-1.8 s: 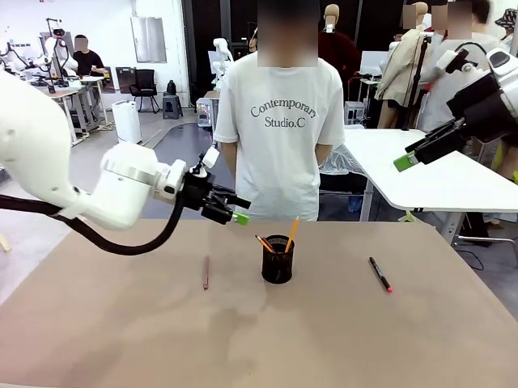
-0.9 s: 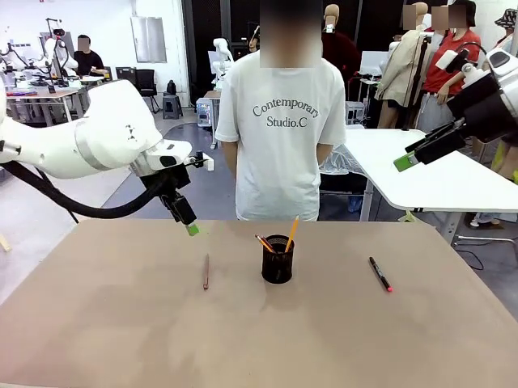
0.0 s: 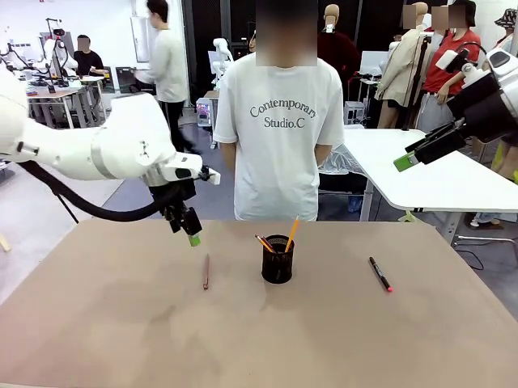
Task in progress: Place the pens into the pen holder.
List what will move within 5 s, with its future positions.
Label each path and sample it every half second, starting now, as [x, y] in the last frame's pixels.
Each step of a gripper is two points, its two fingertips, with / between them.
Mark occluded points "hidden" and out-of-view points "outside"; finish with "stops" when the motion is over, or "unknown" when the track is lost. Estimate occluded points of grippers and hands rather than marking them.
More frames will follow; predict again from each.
pinkish-brown pen: [206, 272] [206, 272] [206, 272] [206, 272] [206, 272] [206, 272] [206, 272] [206, 272] [203, 272] [211, 258] [219, 232]
robot's left gripper: [195, 243]/[179, 230] [213, 253]/[185, 245] [222, 251]/[192, 247] [222, 256]/[192, 251] [221, 264]/[192, 261] [222, 263]/[192, 261] [221, 263]/[191, 261] [214, 263]/[198, 262] [208, 262]/[204, 262] [217, 251]/[214, 252] [227, 218]/[225, 218]

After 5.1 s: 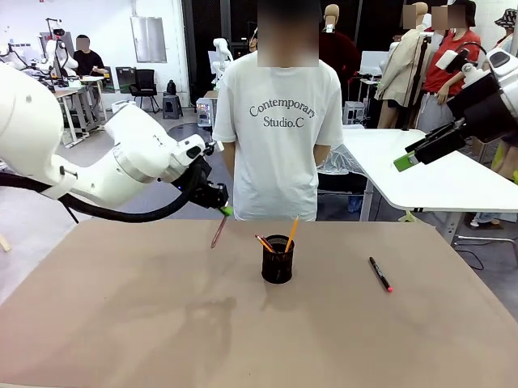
pinkish-brown pen: [221, 226] [220, 215] [219, 204] [229, 200] [246, 200] [263, 200] [274, 208] [279, 213] [276, 240] [274, 253] [274, 253]
robot's left gripper: [231, 211]/[228, 211] [234, 183]/[233, 183] [224, 184]/[223, 183] [225, 184]/[224, 183] [245, 177]/[244, 175] [265, 184]/[265, 182] [277, 195]/[278, 194] [281, 200]/[282, 199] [280, 205]/[284, 196] [273, 209]/[281, 193] [272, 210]/[281, 194]

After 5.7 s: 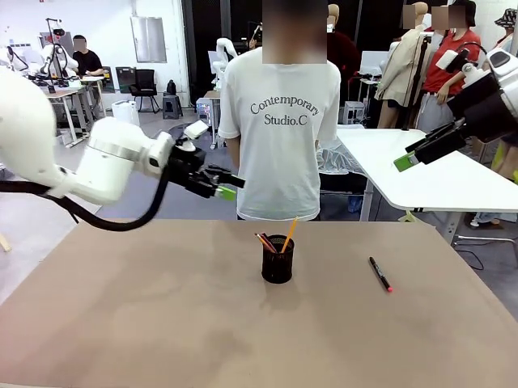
robot's left gripper: [238, 197]/[248, 184] [192, 192]/[201, 176] [178, 190]/[183, 173] stops
robot's right gripper: [408, 154]/[397, 165] [408, 154]/[397, 165] [408, 154]/[397, 165] [408, 154]/[397, 165] [408, 154]/[397, 165] [408, 154]/[397, 165] [408, 154]/[397, 165] [408, 154]/[397, 165] [409, 155]/[398, 166] [426, 193]/[406, 203] [432, 226]/[407, 240]

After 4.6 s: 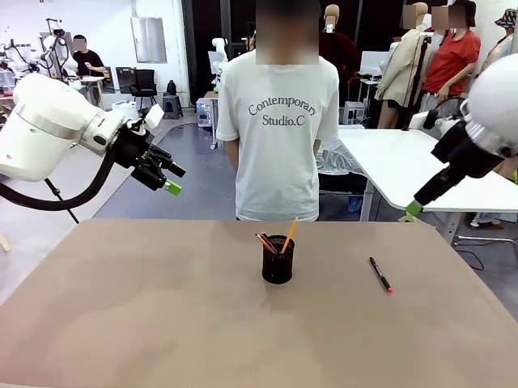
robot's right gripper: [430, 200]/[410, 212] [427, 230]/[401, 243] [406, 239]/[377, 247] [403, 240]/[373, 246] [400, 246]/[370, 252] [398, 256]/[367, 260] [395, 260]/[364, 261] [391, 263]/[360, 262] [388, 265]/[361, 264] [379, 264]/[366, 264] [374, 264]/[371, 264]

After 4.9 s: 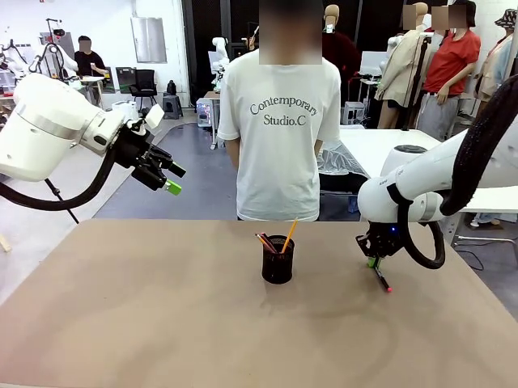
black marker with red tip: [380, 275] [356, 258] [348, 226] [339, 194] [329, 171] [329, 175] [329, 175] [323, 179] [300, 198] [287, 217] [285, 220]
robot's right gripper: [375, 264]/[371, 264] [351, 247]/[348, 246] [326, 200]/[324, 198] [330, 178]/[330, 177] [325, 151]/[326, 152] [324, 156]/[324, 157] [324, 156]/[325, 157] [320, 160]/[320, 161] [294, 181]/[295, 183] [282, 197]/[282, 200] [282, 203]/[282, 205]

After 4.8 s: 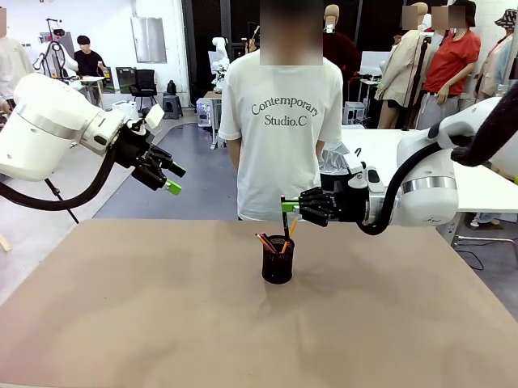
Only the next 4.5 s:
black marker with red tip: [286, 221] [285, 220] [285, 220] [284, 223] [278, 244] [274, 259] stops
robot's right gripper: [282, 203]/[282, 205] [282, 199]/[282, 201] [282, 200]/[282, 202] [281, 204]/[281, 206] [280, 207]/[280, 210] [283, 203]/[282, 215] [286, 203]/[286, 220] [286, 205]/[287, 223] [293, 206]/[295, 223] [307, 198]/[314, 213]

